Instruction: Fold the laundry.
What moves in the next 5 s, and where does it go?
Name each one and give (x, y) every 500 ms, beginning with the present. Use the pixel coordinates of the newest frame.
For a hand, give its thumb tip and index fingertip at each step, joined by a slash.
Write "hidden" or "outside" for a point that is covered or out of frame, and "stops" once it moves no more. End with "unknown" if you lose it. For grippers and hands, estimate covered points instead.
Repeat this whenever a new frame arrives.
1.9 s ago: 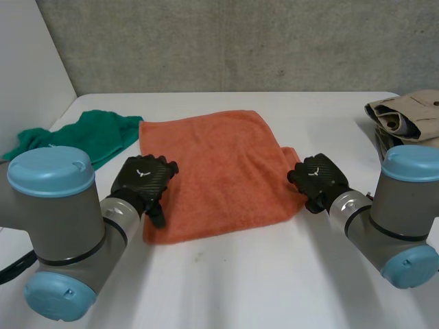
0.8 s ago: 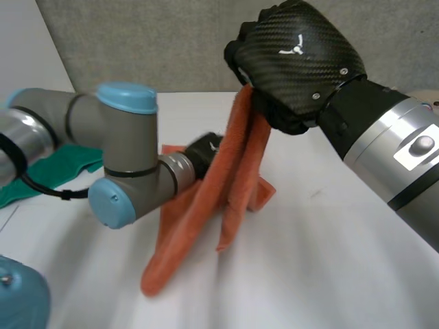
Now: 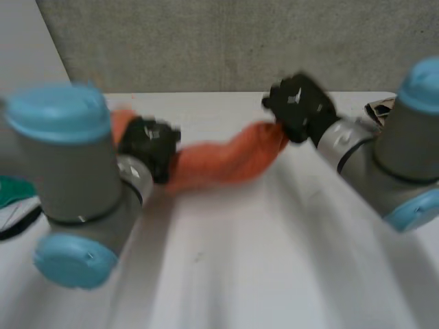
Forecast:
orange towel: (195, 159) (180, 217) (178, 206) (175, 195) (216, 99) (222, 158) (221, 178) (221, 177) (208, 163) (161, 132) (161, 141)
left robot hand: (165, 180)/(177, 152) (116, 189)/(130, 125) (134, 170)/(148, 128) (151, 152)/(165, 131) (120, 67)/(129, 48) (123, 163)/(139, 118) (97, 178)/(113, 131) (103, 171)/(116, 145) (86, 103)/(98, 79) outside outside
right robot hand: (291, 136)/(273, 115) (311, 169)/(284, 110) (300, 169)/(278, 128) (289, 170)/(273, 146) (284, 94)/(267, 60) (278, 164)/(252, 110) (316, 200)/(296, 147) (313, 233)/(291, 185) (291, 239)/(275, 183) (235, 237)/(236, 182) (204, 233)/(200, 201)

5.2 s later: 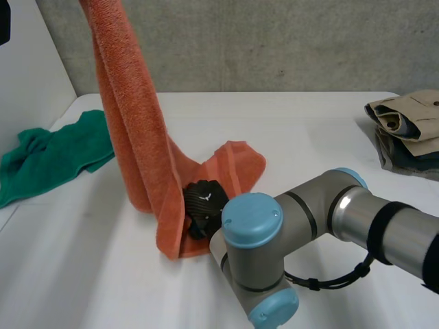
orange towel: (161, 144) (192, 145) (202, 65) (229, 131) (239, 158) (235, 157) (234, 163) (247, 158) (224, 41) (232, 112) (239, 182)
left robot hand: outside (60, 77)/(64, 49) outside (100, 132)/(103, 108) (97, 131)/(99, 107) (92, 136)/(95, 112) (88, 162)/(98, 141) (88, 182)/(106, 163) outside outside (67, 193)/(90, 168)
right robot hand: (192, 232)/(185, 209) (316, 126)/(304, 108) (328, 29)/(318, 7) (329, 119)/(313, 77) (337, 176)/(320, 135) (352, 200)/(337, 172) (379, 186)/(359, 165) (392, 192)/(366, 173) outside outside (388, 188)/(366, 166)

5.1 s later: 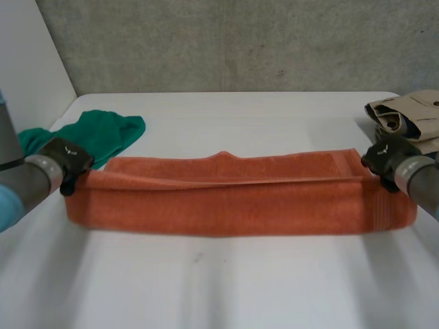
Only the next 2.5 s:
orange towel: (240, 196) (238, 191) (236, 187) stops
left robot hand: (67, 193)/(90, 168) (96, 189)/(118, 155) (126, 186)/(145, 142) (149, 176)/(170, 132) (160, 161)/(182, 117) (158, 149)/(179, 104)
right robot hand: (388, 188)/(366, 166) (368, 178)/(347, 144) (347, 167)/(329, 122) (335, 170)/(317, 121) (333, 173)/(313, 125) (335, 169)/(316, 119)

